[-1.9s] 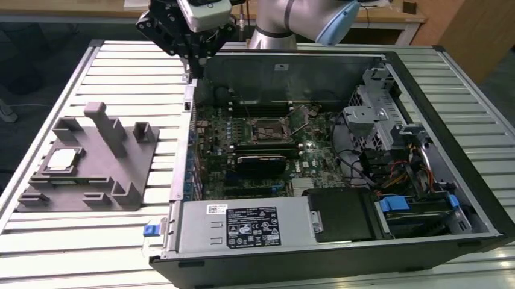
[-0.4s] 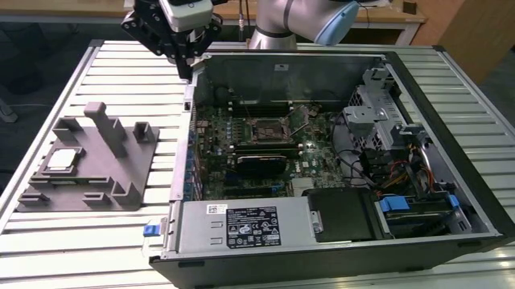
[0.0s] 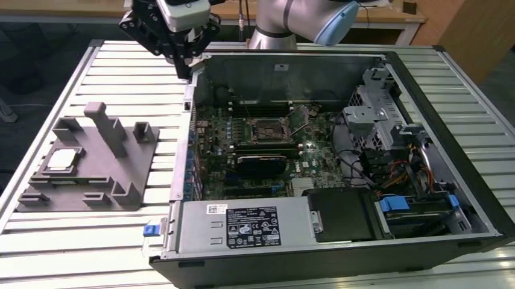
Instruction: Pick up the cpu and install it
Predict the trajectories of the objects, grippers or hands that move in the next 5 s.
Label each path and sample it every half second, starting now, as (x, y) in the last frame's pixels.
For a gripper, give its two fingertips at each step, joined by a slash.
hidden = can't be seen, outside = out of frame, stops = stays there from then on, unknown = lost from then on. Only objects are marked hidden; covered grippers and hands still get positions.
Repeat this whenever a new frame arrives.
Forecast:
gripper: (185, 75)/(184, 75) (182, 75)/(182, 75) (180, 75)/(180, 75) (179, 75)/(178, 75) (177, 75)/(177, 75) (175, 75)/(175, 75) (171, 75)/(171, 75) (167, 75)/(166, 75) (162, 75)/(162, 75) (157, 75)/(157, 75) (152, 76)/(152, 76)

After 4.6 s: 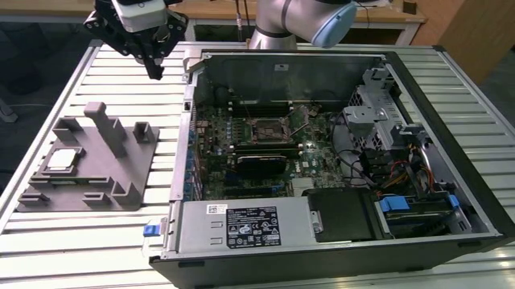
gripper: (156, 76)/(156, 76) (151, 76)/(151, 76) (147, 76)/(146, 76) (143, 76)/(142, 76) (138, 77)/(138, 77) (134, 77)/(134, 77) (130, 79)/(130, 79) (126, 81)/(125, 81) (119, 84)/(118, 84) (111, 86)/(111, 86) (104, 88)/(103, 88)

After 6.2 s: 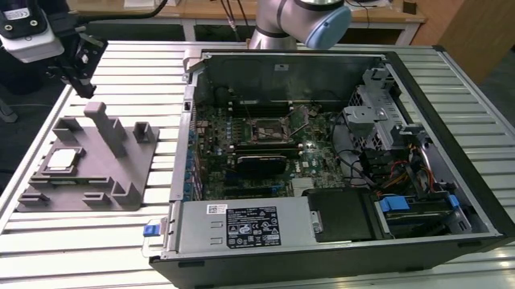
gripper: (88, 94)/(88, 94) (82, 97)/(81, 97) (76, 100)/(76, 100) (70, 103)/(69, 103) (62, 106)/(62, 106) (55, 108)/(54, 108) (49, 111)/(49, 111) (47, 114)/(46, 114) stops

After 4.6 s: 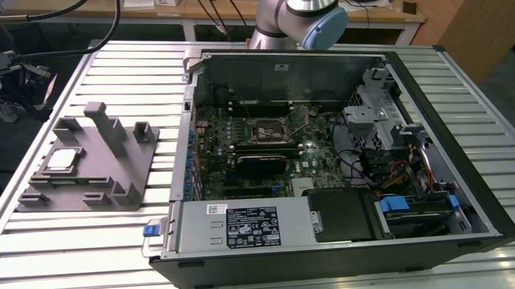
gripper: (46, 117)/(45, 117) (46, 117)/(45, 117) (45, 118)/(44, 118) (43, 119)/(43, 119) (42, 121)/(42, 121) (43, 124)/(43, 124) (44, 127)/(43, 127) (44, 130)/(44, 130) (45, 133)/(44, 133) (45, 135)/(45, 135) (46, 138)/(46, 138)

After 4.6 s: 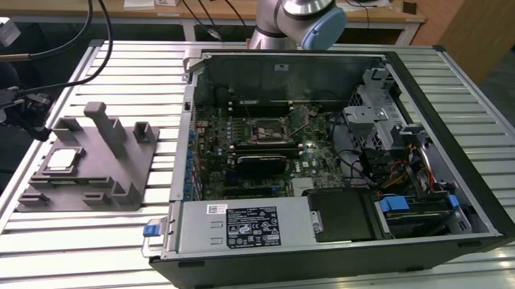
gripper: (46, 136)/(45, 136) (46, 139)/(46, 139) (47, 142)/(46, 142) (48, 145)/(48, 145) (50, 148)/(50, 148) (53, 150)/(52, 150) (55, 153)/(55, 153) (57, 154)/(57, 154) stops

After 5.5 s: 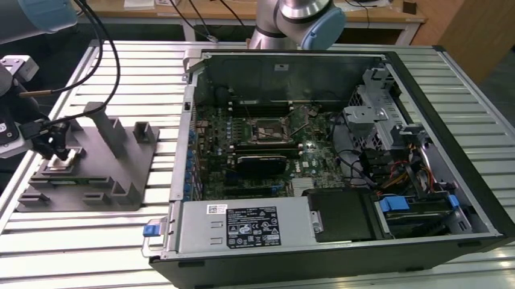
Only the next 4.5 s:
gripper: (65, 156)/(54, 156) (69, 155)/(49, 155) (72, 155)/(46, 155) (73, 157)/(48, 157) stops

